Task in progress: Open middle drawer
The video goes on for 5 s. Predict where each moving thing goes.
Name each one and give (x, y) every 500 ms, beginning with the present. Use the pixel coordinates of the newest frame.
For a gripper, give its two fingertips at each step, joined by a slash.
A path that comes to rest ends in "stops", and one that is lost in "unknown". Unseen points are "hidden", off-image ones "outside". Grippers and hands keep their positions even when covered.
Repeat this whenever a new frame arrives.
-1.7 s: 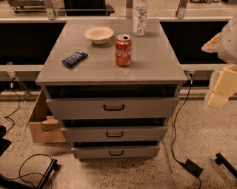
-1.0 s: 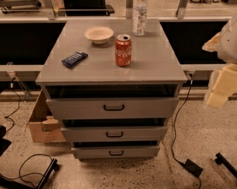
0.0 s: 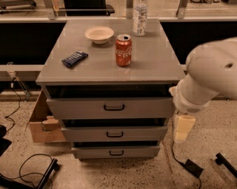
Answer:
gray drawer with black handle: (114, 131) (114, 131) (114, 131) (114, 131) (114, 131) (114, 131) (114, 131) (112, 131) (110, 135) (110, 141) (110, 140)
robot gripper: (178, 141)/(170, 90) (172, 149)/(163, 103) (166, 153)/(157, 111) (159, 158)/(149, 118) (150, 162)/(142, 125) (145, 160)/(139, 126) (143, 157)/(139, 125) (142, 152)/(139, 124) (141, 148)/(140, 130) (142, 148)/(142, 138) (144, 155)/(142, 135)

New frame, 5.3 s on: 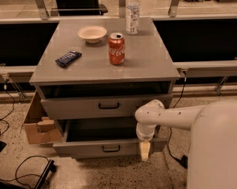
robot gripper: (145, 160)/(142, 130) (143, 165)/(140, 134) (136, 171)/(134, 142) (136, 184)/(133, 151) (139, 188)/(134, 154) (143, 178)/(139, 141) (145, 168)/(142, 133) (142, 167)/(140, 134) (141, 167)/(139, 135) (141, 163)/(140, 142) (143, 161)/(142, 150)

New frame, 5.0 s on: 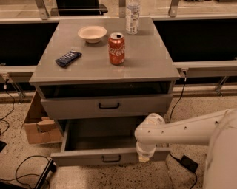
gray drawer with black handle: (110, 144) (110, 149) (110, 148) (110, 148) (110, 147) (110, 147) (110, 147) (111, 153) (111, 159) stops
robot gripper: (143, 161)/(142, 150) (143, 166)/(143, 158) (143, 164)/(142, 156) (142, 168)/(142, 153) (141, 176)/(140, 145) (142, 181)/(141, 150) (143, 187)/(141, 155) (143, 188)/(143, 170) (145, 188)/(144, 178) stops

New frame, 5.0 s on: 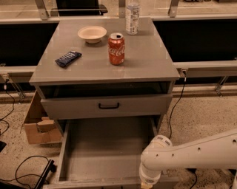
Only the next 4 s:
gray drawer with black handle: (110, 159) (110, 160) (110, 162) (110, 165) stops
robot gripper: (145, 188)/(144, 180) (145, 188)/(145, 182) (147, 188)/(147, 187) (148, 188)/(147, 188) (148, 188)/(147, 188) (148, 188)/(147, 188) (149, 188)/(147, 182) (151, 188)/(148, 173) (153, 188)/(148, 164)

